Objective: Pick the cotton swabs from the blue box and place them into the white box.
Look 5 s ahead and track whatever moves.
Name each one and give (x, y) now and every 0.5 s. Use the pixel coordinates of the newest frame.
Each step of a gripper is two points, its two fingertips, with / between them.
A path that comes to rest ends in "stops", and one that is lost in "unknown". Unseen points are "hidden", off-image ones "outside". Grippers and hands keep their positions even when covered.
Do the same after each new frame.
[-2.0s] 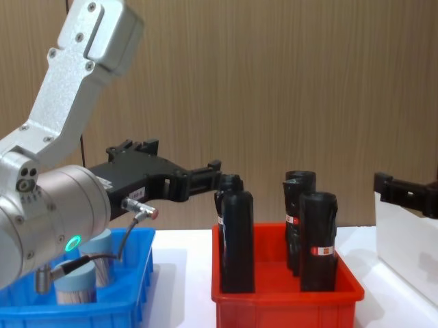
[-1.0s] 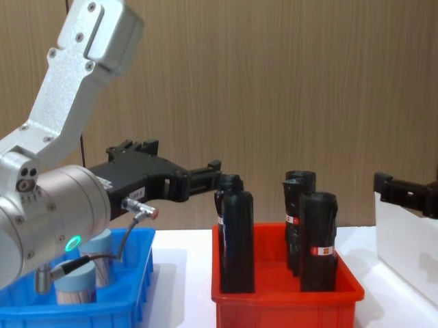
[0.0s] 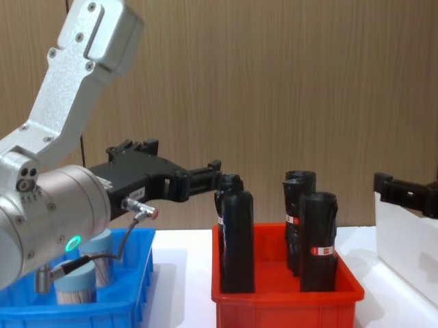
clear jar of swabs with blue lid: (76, 289) (76, 289) (76, 289) (76, 289) (76, 289) (76, 289) (76, 289) (79, 286) (82, 277) (95, 237) (118, 196)
left gripper: (153, 148)/(216, 175) (137, 154)/(199, 176) (102, 178)/(162, 192) (62, 206)/(122, 212) (55, 228)/(114, 230) (50, 251)/(109, 251) (50, 265)/(108, 267) (71, 270)/(106, 274) (76, 260)/(105, 265) (88, 216)/(116, 222) (113, 173)/(139, 176)

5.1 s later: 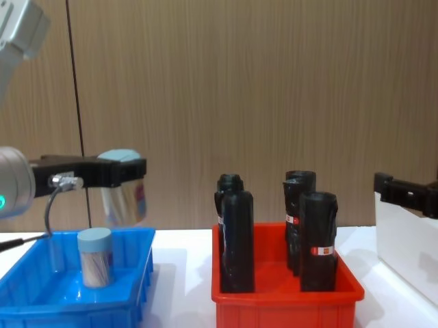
clear jar of swabs with blue lid: (123, 188) (159, 175) (203, 173) (243, 175) (260, 173) (264, 173) stops
left gripper: (118, 164)/(143, 167) (157, 148)/(177, 151) (207, 144)/(220, 146) (253, 145)/(263, 148) (271, 144)/(280, 147) (276, 143)/(284, 147) stops
right gripper: (378, 184)/(437, 170) (378, 184)/(437, 170) (378, 184)/(437, 170) (378, 184)/(437, 170) (375, 185)/(435, 171) (362, 195)/(420, 180) (343, 211)/(397, 195) (319, 216)/(369, 201) (296, 213)/(341, 198) (270, 206)/(313, 193) (253, 203)/(298, 189)

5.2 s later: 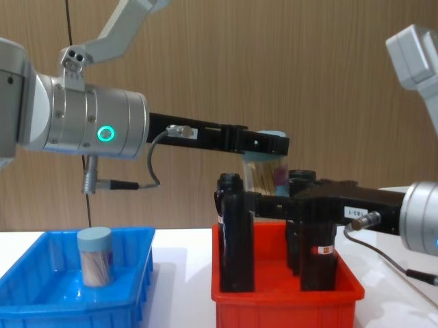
clear jar of swabs with blue lid: (266, 172) (266, 172) (264, 174) (265, 171) (283, 170) (300, 170) (374, 168) hidden hidden hidden hidden
left gripper: (278, 143)/(286, 147) (278, 143)/(286, 147) (278, 143)/(286, 147) (273, 143)/(290, 147) (270, 143)/(291, 147) stops
right gripper: (246, 202)/(292, 187) (237, 203)/(282, 188) (241, 202)/(260, 193) (240, 198)/(257, 190) (259, 196)/(276, 188) (277, 194)/(294, 187) (351, 190)/(370, 184) (434, 184)/(437, 179) outside outside outside

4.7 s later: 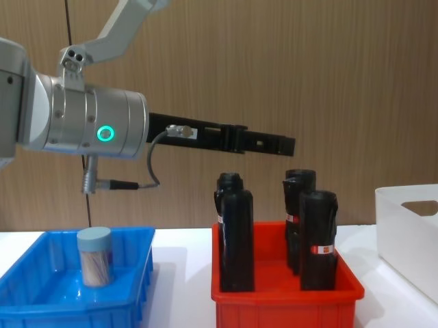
left gripper: (267, 143)/(292, 147) (267, 143)/(292, 147) (267, 143)/(292, 147) (267, 143)/(292, 147) (257, 145)/(287, 151) (231, 150)/(274, 163) (205, 155)/(259, 173) (180, 154)/(237, 176) (158, 150)/(220, 176) (153, 148)/(216, 175) (153, 148)/(216, 175)
right gripper: outside outside outside outside outside outside (430, 191)/(437, 180) (399, 189)/(437, 176) (379, 184)/(437, 171) (378, 184)/(437, 170) (369, 187)/(429, 173)

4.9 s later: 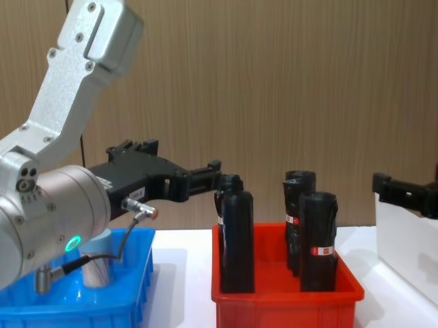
black roll of trash bags: (318, 249) (318, 249) (318, 249) (318, 249) (318, 249) (318, 249) (318, 249) (319, 247) (317, 225) (338, 175) (378, 133)
right gripper: (377, 184)/(437, 171) (336, 198)/(394, 183) (316, 211)/(370, 196) (314, 218)/(363, 204) (319, 220)/(363, 207) (308, 225)/(347, 211) (297, 225)/(330, 212) (295, 213)/(322, 205) (298, 189)/(323, 182) (321, 135)/(346, 129) (360, 91)/(386, 86)

